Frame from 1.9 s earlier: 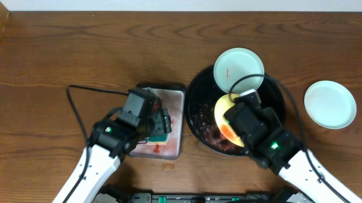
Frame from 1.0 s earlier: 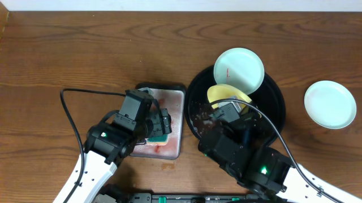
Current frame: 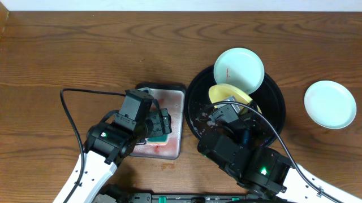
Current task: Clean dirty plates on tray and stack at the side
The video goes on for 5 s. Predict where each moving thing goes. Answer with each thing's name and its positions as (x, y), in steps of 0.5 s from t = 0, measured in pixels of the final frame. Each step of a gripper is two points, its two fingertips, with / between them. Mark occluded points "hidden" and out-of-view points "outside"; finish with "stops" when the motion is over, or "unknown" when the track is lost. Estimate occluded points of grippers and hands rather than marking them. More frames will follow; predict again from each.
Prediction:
yellow plate: (234, 105) (234, 105) (235, 105) (235, 105) (235, 105) (236, 104) (236, 103) (245, 97) (260, 90) (293, 94) (330, 102)
robot's right gripper: (252, 103)/(252, 103) (252, 103)/(252, 103) (253, 103)/(253, 103) (253, 103)/(253, 103) (253, 103)/(253, 103) (253, 103)/(253, 103) (254, 101)/(254, 101) (256, 98)/(256, 98) (281, 91)/(281, 91) (350, 106)/(350, 106) (348, 107)/(353, 116)

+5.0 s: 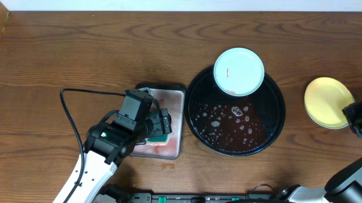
pale green plate: (239, 72) (239, 72) (239, 72) (237, 83) (235, 103) (232, 111) stops
robot's left gripper: (146, 121)/(170, 118) (146, 121)/(170, 118) (146, 121)/(170, 118) (146, 121)/(170, 118) (146, 121)/(170, 118) (146, 121)/(170, 118) (140, 124)/(163, 119) (159, 136)/(161, 136) (153, 129)/(167, 127) (156, 122)/(159, 122) (152, 121)/(167, 120)
robot's right gripper: (348, 107)/(353, 116) (271, 74)/(283, 76) (259, 72)/(270, 71) (261, 77)/(261, 77) (260, 111)/(260, 111) (251, 107)/(261, 108) (253, 104)/(264, 102) stops

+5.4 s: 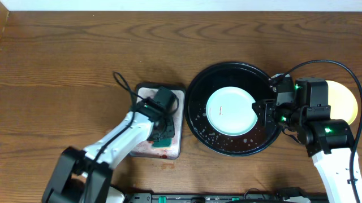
green and yellow sponge: (162, 133) (163, 131) (168, 122) (193, 119) (217, 116) (223, 112) (214, 106) (225, 106) (230, 113) (218, 111) (224, 114)
robot's left gripper: (158, 133)/(169, 132) (162, 132)/(164, 132) (167, 119)/(168, 119) (189, 106)/(190, 106) (219, 113)/(220, 113) (222, 110)/(223, 110) (202, 104)/(204, 104) (225, 104)/(227, 104) (232, 114)/(233, 114) (208, 106)/(209, 106) (230, 108)/(231, 108)
robot's right gripper: (253, 105)/(262, 104) (256, 105)/(266, 105) (260, 104)/(265, 105) (253, 107)/(258, 108) (251, 109)/(251, 109) (250, 109)/(250, 109) stops

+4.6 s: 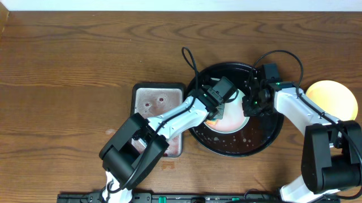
green and yellow sponge: (216, 111) (226, 114) (227, 116) (214, 120) (201, 124) (195, 126) (195, 127) (193, 126) (180, 124) (159, 127) (158, 127)
robot's left gripper: (208, 106)/(209, 106) (234, 111)/(235, 112) (225, 115)/(226, 115) (201, 103)/(202, 103) (198, 104)/(199, 104) (166, 106)/(170, 106) (192, 117)/(207, 120) (197, 126)/(198, 126) (169, 115)/(170, 115) (148, 122)/(165, 121) (147, 119)/(170, 117)
robot's right gripper: (248, 110)/(248, 110) (248, 110)/(248, 110) (248, 110)/(248, 110) (247, 110)/(247, 110) (247, 110)/(247, 110) (247, 110)/(247, 110) (247, 110)/(247, 110) (247, 110)/(247, 110) (247, 110)/(247, 110) (243, 110)/(243, 110) (255, 102)/(255, 102)

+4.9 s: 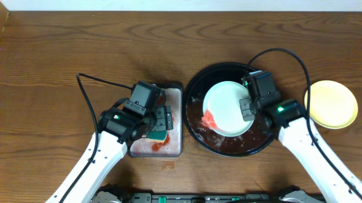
pale green plate: (228, 109) (236, 106) (238, 104) (239, 102) (240, 100) stops
robot's right gripper: (253, 102)/(253, 102) (263, 100)/(263, 100) (259, 102)/(259, 102) (257, 101)/(257, 101) (258, 101)/(258, 101) stops

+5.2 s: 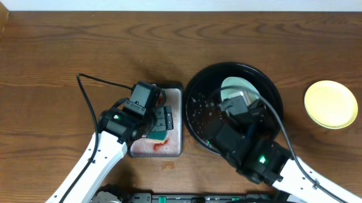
pale green plate: (242, 99) (246, 94) (261, 91) (318, 96) (330, 100) (331, 103) stops
robot's right gripper: (261, 100)/(261, 100) (269, 98)/(269, 98) (293, 89)/(293, 89) (348, 112)/(348, 112) (352, 105)/(357, 116) (302, 73)/(312, 77) (256, 104)/(277, 99) (251, 105)/(278, 99) (259, 111)/(290, 104) (257, 118)/(287, 110) (255, 119)/(284, 113)

